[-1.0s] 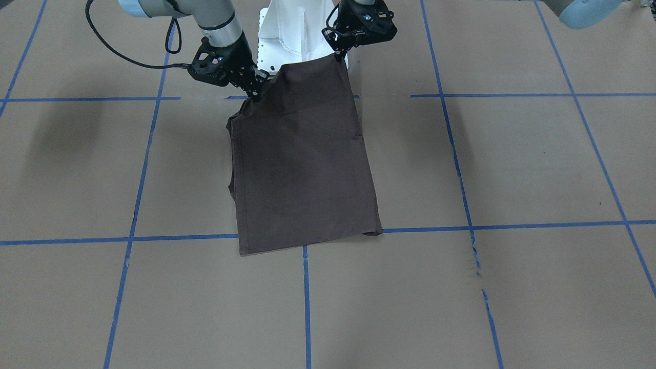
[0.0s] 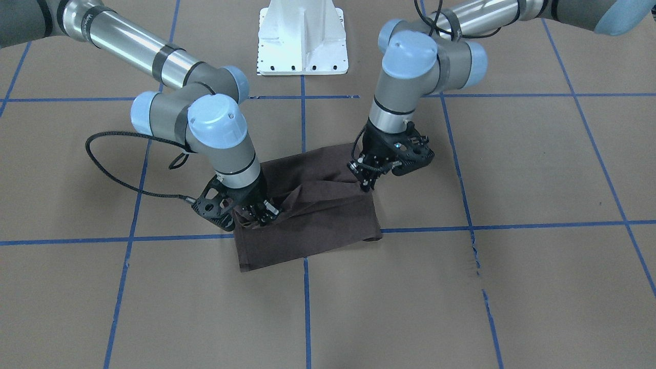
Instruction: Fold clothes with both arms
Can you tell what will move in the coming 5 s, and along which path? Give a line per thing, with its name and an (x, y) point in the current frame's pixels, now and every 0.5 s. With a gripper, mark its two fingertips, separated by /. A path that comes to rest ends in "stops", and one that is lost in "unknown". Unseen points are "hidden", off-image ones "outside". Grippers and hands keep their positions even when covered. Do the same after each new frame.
robot's left gripper: (368, 188)/(365, 189) (421, 243)/(396, 253) (460, 240)/(424, 248) (611, 220)/(561, 223) outside outside outside outside stops
robot's right gripper: (263, 222)/(261, 220) (236, 274)/(212, 262) (173, 303)/(132, 289) (2, 293)/outside outside outside outside outside outside stops

